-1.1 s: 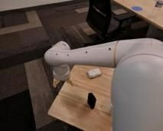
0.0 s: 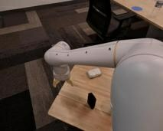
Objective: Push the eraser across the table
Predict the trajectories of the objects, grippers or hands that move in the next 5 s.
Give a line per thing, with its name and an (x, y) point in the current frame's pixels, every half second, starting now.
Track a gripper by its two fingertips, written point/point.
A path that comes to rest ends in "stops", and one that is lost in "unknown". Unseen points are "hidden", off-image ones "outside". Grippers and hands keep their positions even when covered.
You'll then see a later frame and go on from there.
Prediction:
robot gripper: (55, 87)/(73, 86) (55, 87)/(73, 86) (55, 87)/(73, 86) (55, 87)/(73, 86) (55, 87)/(73, 86) (55, 87)/(73, 86) (59, 86)/(77, 86) (68, 85)/(87, 85) (75, 89)/(94, 90) (79, 97)/(98, 97) (78, 101)/(97, 100)

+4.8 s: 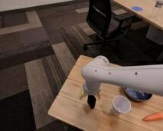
black eraser with orange label: (92, 101) (88, 102) (80, 111) (80, 111) (80, 111) (80, 111) (80, 111) (80, 111) (80, 111) (73, 114) (61, 120)
robot gripper: (80, 99)/(100, 99) (74, 105)/(92, 101) (48, 101)/(63, 88) (57, 94)/(74, 85) (69, 92)/(85, 84) (69, 92)/(85, 84) (78, 101)/(93, 92) (88, 105)/(102, 96) (94, 108)/(107, 98) (84, 109)/(97, 99) (67, 109)/(78, 99)

